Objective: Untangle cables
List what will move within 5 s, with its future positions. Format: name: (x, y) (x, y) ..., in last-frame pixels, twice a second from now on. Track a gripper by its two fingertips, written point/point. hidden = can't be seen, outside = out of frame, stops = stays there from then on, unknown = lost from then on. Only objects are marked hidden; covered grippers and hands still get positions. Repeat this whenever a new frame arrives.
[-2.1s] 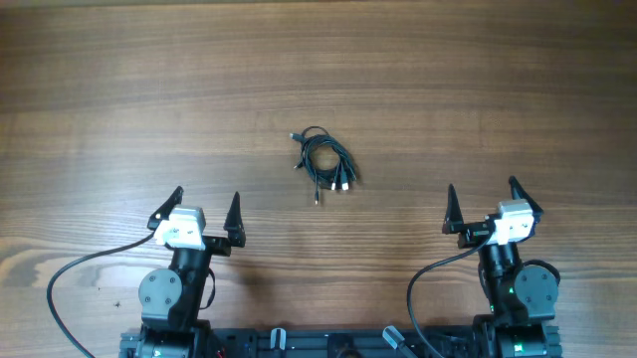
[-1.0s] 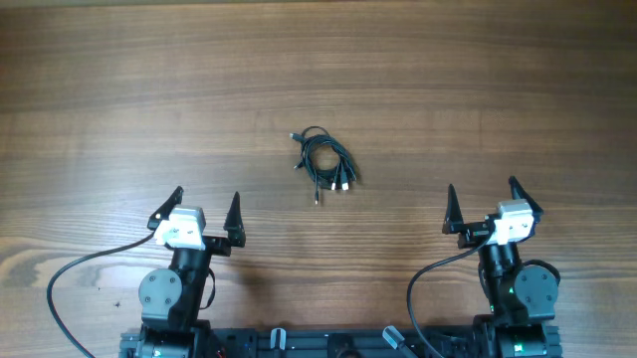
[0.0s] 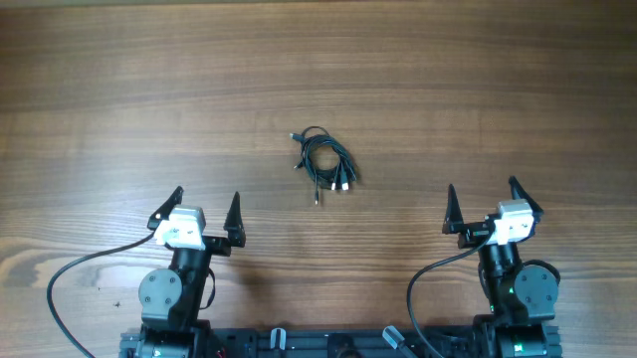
robot's left gripper: (182, 188)/(235, 193) (182, 188)/(235, 193) (183, 188)/(235, 192) (182, 200)/(232, 199) (181, 198)/(230, 191) (197, 202)/(246, 194) (201, 194)/(249, 187) (206, 148)/(252, 134) (265, 135)/(306, 130) (285, 148)/(318, 147) (297, 156)/(316, 155)
robot's right gripper: (451, 186)/(508, 178) (451, 186)/(508, 178) (450, 185)/(507, 175) (446, 187)/(499, 180) (440, 175)/(491, 171) (441, 172)/(492, 166) (430, 172)/(479, 163) (430, 165)/(477, 164) (430, 169)/(476, 172) stops

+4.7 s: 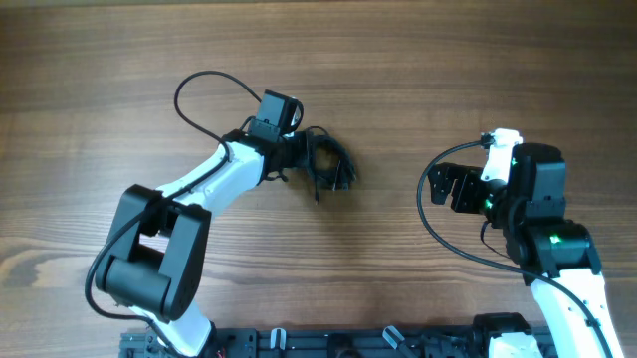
black cable bundle: (324, 161) (326, 162) (333, 166) (356, 183) (357, 184) (358, 185) (355, 186) (344, 185) (320, 170) (317, 160) (326, 161)
robot's left gripper: (287, 151)/(314, 150) (307, 161)/(318, 161) (315, 160)/(316, 160) (345, 177)/(345, 177) (348, 176)/(348, 176) (351, 175)/(351, 175) (333, 180)/(336, 180) (327, 176)/(327, 176) (312, 164)/(312, 164) (292, 153)/(292, 153) (284, 158)/(304, 155)
robot's right gripper: (430, 169)/(476, 174) (430, 169)/(476, 174) (425, 171)/(468, 176) (389, 177)/(417, 174) (381, 184)/(396, 183) (383, 177)/(384, 177) (372, 185)/(373, 185) (364, 180)/(365, 180) (371, 178)/(371, 179) (393, 175)/(406, 179) (379, 172)/(392, 175)

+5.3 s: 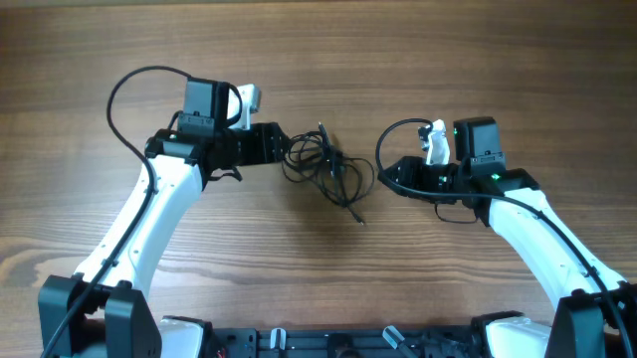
black cable bundle: (325, 168) (325, 168) (335, 161) (350, 148) (358, 161) (336, 167) (347, 168) (357, 169) (357, 171) (355, 174) (352, 177)
robot's left gripper: (260, 146)/(290, 144) (267, 134)/(294, 133) (295, 153)/(295, 153) (312, 146)/(313, 146) (326, 161)/(326, 161) (292, 160)/(292, 160) (321, 165)/(321, 165) (327, 165)/(327, 165) (319, 169)/(319, 169) (308, 171)/(308, 171) (328, 172)/(329, 172)
robot's right gripper: (380, 177)/(394, 181) (380, 181)/(394, 186) (380, 181)/(394, 186) (375, 163)/(392, 167) (403, 156)/(409, 159) (409, 177)/(416, 181) (381, 165)/(398, 177) (385, 170)/(402, 184) (395, 189)/(396, 189) (374, 173)/(388, 180) (340, 163)/(348, 163)

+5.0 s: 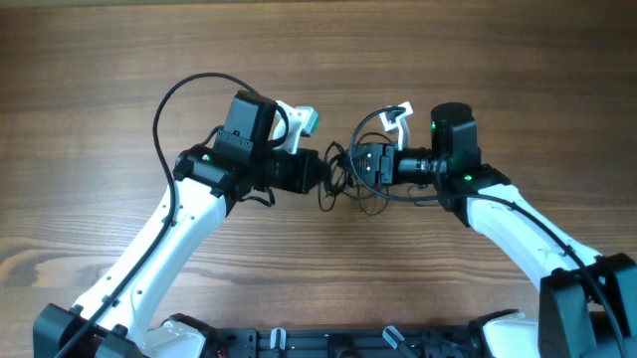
black cable bundle: (352, 177) (354, 167) (356, 163) (356, 167) (345, 179) (344, 179) (332, 176) stops
robot's left gripper: (328, 172)/(329, 172) (336, 157)/(336, 157) (330, 151)/(330, 151) (332, 143)/(332, 143) (248, 158)/(264, 150) (254, 161)/(276, 151) (285, 179)/(297, 172) (296, 175)/(304, 167) (299, 176)/(308, 168) (298, 179)/(310, 170) (294, 174)/(306, 164)
robot's right gripper: (340, 163)/(348, 163) (360, 176)/(360, 177) (351, 163)/(363, 167) (372, 158)/(373, 158) (408, 188)/(409, 188) (378, 170)/(378, 170) (351, 167)/(352, 167) stops

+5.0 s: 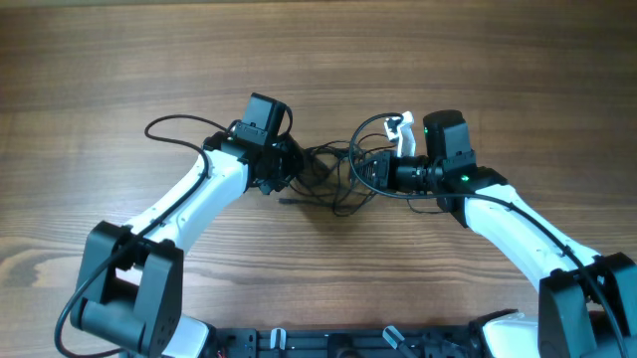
black cable bundle: (332, 176) (318, 160) (314, 146) (324, 142) (327, 162) (343, 182) (349, 185) (343, 184) (336, 183) (337, 181) (318, 179)
robot's left gripper: (294, 174)/(306, 164) (280, 165)/(280, 165) (268, 107)/(268, 107) (261, 90)/(261, 90) (260, 110)/(260, 110) (335, 149)/(335, 149) (349, 140)/(350, 141) (332, 143)/(332, 143) (336, 123)/(336, 123) (321, 107)/(322, 107) (278, 113)/(278, 112)
robot's right gripper: (352, 170)/(352, 170) (367, 167)/(367, 167) (401, 179)/(402, 180) (417, 193)/(428, 202) (393, 164)/(410, 174) (346, 168)/(357, 169) (355, 171)/(360, 174) (343, 155)/(352, 157) (332, 168)/(338, 167) (333, 184)/(333, 183) (351, 185)/(363, 190)

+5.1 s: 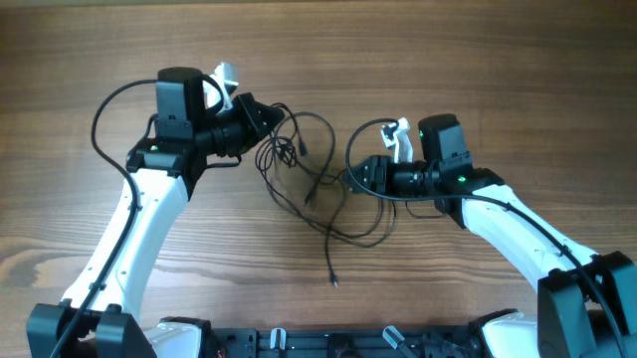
black cable bundle: (314, 179) (327, 179) (340, 179) (343, 176) (328, 178) (314, 179) (313, 174) (312, 174) (325, 166) (341, 156) (331, 164)
robot's left gripper: (283, 115)/(283, 115) (317, 111)/(317, 111) (334, 111)/(334, 111) (336, 96)/(336, 96) (254, 74)/(254, 74) (213, 140)/(228, 125) (237, 173)/(260, 157) (235, 186)/(263, 170) (232, 191)/(266, 171) (272, 169)/(303, 150) (303, 163)/(328, 149)
robot's right gripper: (344, 177)/(357, 180) (330, 158)/(339, 156) (329, 155)/(335, 155) (354, 181)/(363, 187) (374, 186)/(383, 193) (358, 195)/(377, 196) (345, 205)/(368, 183) (304, 194)/(323, 167) (313, 173)/(313, 173) (336, 97)/(337, 96) (332, 106)/(333, 106)

